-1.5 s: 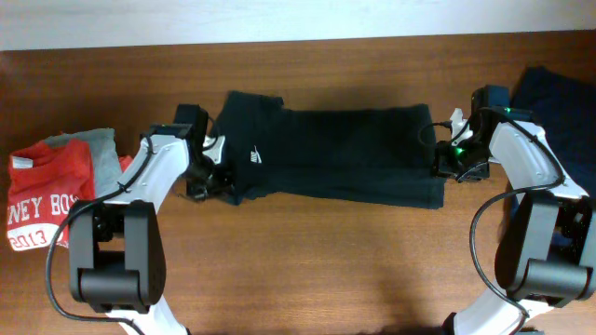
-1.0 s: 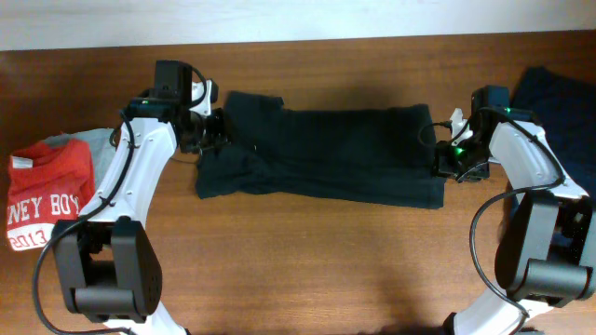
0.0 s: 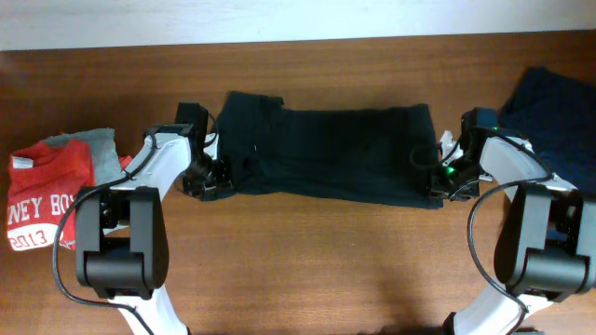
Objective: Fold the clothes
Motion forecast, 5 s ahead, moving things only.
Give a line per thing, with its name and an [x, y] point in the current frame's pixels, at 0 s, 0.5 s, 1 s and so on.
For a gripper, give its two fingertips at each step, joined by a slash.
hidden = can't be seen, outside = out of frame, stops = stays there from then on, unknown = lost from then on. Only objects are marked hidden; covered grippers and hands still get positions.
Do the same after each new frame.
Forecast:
dark green T-shirt: [319, 154] [317, 163] [315, 171] stops
robot's left gripper: [214, 190]/[233, 186] [204, 230]/[224, 225] [193, 214]/[216, 210] [196, 124]/[229, 121] [205, 117]/[232, 113] [221, 125]/[224, 124] [222, 124]/[222, 124] [205, 107]/[228, 107] [228, 123]/[229, 123] [225, 119]/[225, 119] [222, 123]/[222, 123]
robot's right gripper: [424, 193]/[439, 195] [436, 217]/[451, 220] [444, 202]/[458, 205] [452, 169]/[473, 172] [450, 170]/[471, 173] [450, 170]/[471, 173] [446, 140]/[466, 142] [441, 142]/[461, 145] [441, 143]/[461, 145] [418, 112]/[440, 113] [397, 114]/[418, 114]

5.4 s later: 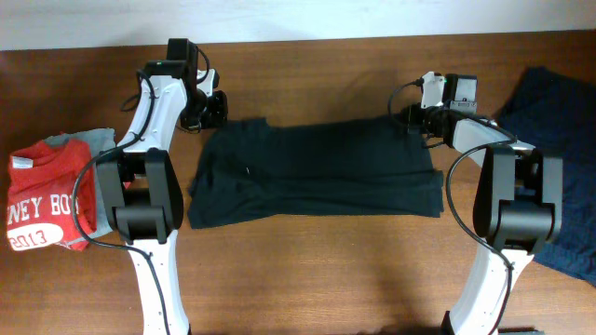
dark green T-shirt: [315, 171] [313, 167] [314, 178] [315, 190] [315, 193] [315, 193] [315, 193] [337, 185] [316, 189] [308, 191] [308, 191]
robot's left gripper: [222, 124]/[222, 124] [206, 118]/[206, 118] [207, 141]/[207, 141] [208, 175]/[208, 175] [204, 193]/[214, 190] [205, 182]/[214, 180] [205, 181]/[214, 179] [205, 179]/[212, 177] [205, 179]/[211, 177] [203, 182]/[212, 180] [226, 202]/[244, 198]
robot's right gripper: [405, 114]/[406, 114] [421, 114]/[421, 114] [436, 148]/[436, 148] [443, 172]/[444, 172] [438, 181]/[453, 184] [444, 188]/[465, 195] [420, 194]/[431, 198] [453, 166]/[454, 167] [349, 175]/[352, 174] [342, 185]/[355, 181] [374, 175]/[387, 173]

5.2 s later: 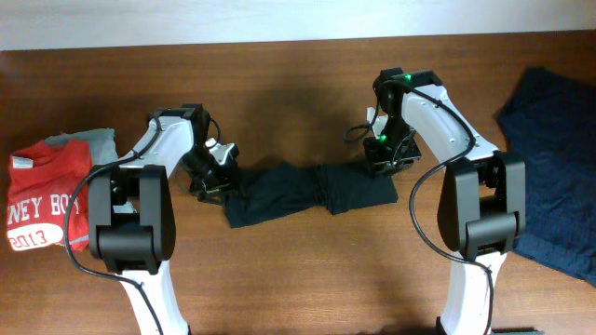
dark green T-shirt: [308, 191] [285, 187] [267, 183] [275, 182] [280, 181] [281, 181] [283, 181] [293, 180] [297, 175] [297, 175] [282, 169]
robot's left gripper: [228, 203]/[247, 199] [227, 196]/[228, 196] [200, 171]/[200, 171] [288, 172]/[293, 173] [280, 162]/[293, 166] [227, 119]/[249, 121] [239, 154]/[258, 155] [230, 190]/[235, 190] [236, 142]/[264, 149] [277, 152]/[299, 161] [294, 174]/[294, 174]
robot's right gripper: [374, 176]/[387, 174] [372, 172]/[386, 170] [373, 175]/[387, 172] [374, 177]/[388, 175] [375, 178]/[389, 175] [330, 193]/[341, 190] [303, 199]/[314, 195] [317, 181]/[335, 172] [333, 135]/[360, 121] [349, 137]/[378, 124] [351, 140]/[379, 126]

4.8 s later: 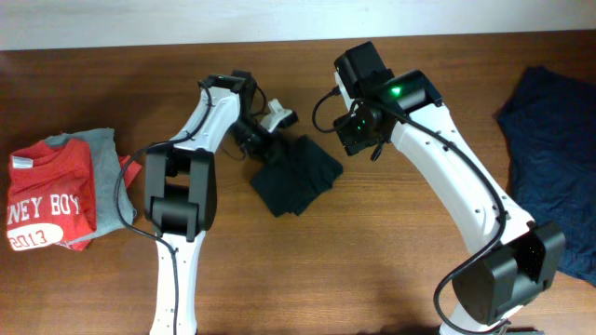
dark green T-shirt: [295, 175] [263, 160] [128, 127] [60, 134] [59, 156] [57, 174] [49, 176] [53, 176] [52, 178] [44, 178] [44, 178]
robot's left gripper: [283, 164]/[295, 167] [272, 164]/[274, 165] [128, 108]/[131, 108] [56, 132]/[59, 130] [48, 145]/[50, 144] [30, 183]/[36, 178] outside/[30, 175] [26, 133]/[35, 127] [59, 166]/[63, 157] [51, 166]/[53, 149] [43, 124]/[69, 111]
robot's right gripper: [350, 138]/[379, 125] [351, 142]/[380, 128] [379, 141]/[409, 130] [389, 142]/[419, 133] [389, 144]/[419, 134] [390, 145]/[420, 135] [390, 145]/[420, 136] [389, 145]/[419, 136] [390, 147]/[419, 138] [390, 148]/[420, 139] [385, 130]/[428, 122]

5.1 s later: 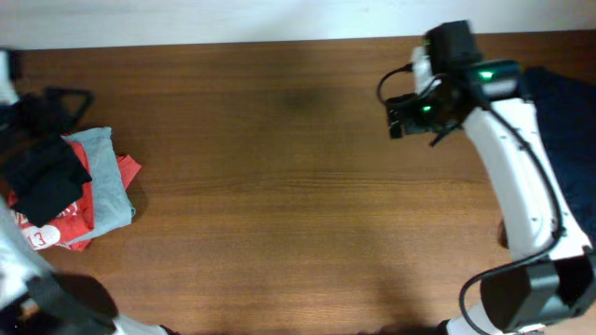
robot's left gripper: [57, 100]/[94, 96] [171, 83]/[217, 100] [150, 126]/[202, 135] [157, 219]/[209, 228] [158, 225]/[210, 234] [158, 226]/[210, 235] [158, 226]/[210, 235] [158, 226]/[210, 235] [158, 226]/[210, 235] [162, 220]/[213, 231] [149, 213]/[202, 216]
robot's right gripper: [393, 123]/[441, 117] [406, 120]/[452, 117] [429, 160]/[483, 155] [441, 223]/[500, 216] [444, 224]/[503, 216] [420, 203]/[473, 193] [410, 206]/[459, 198] stops

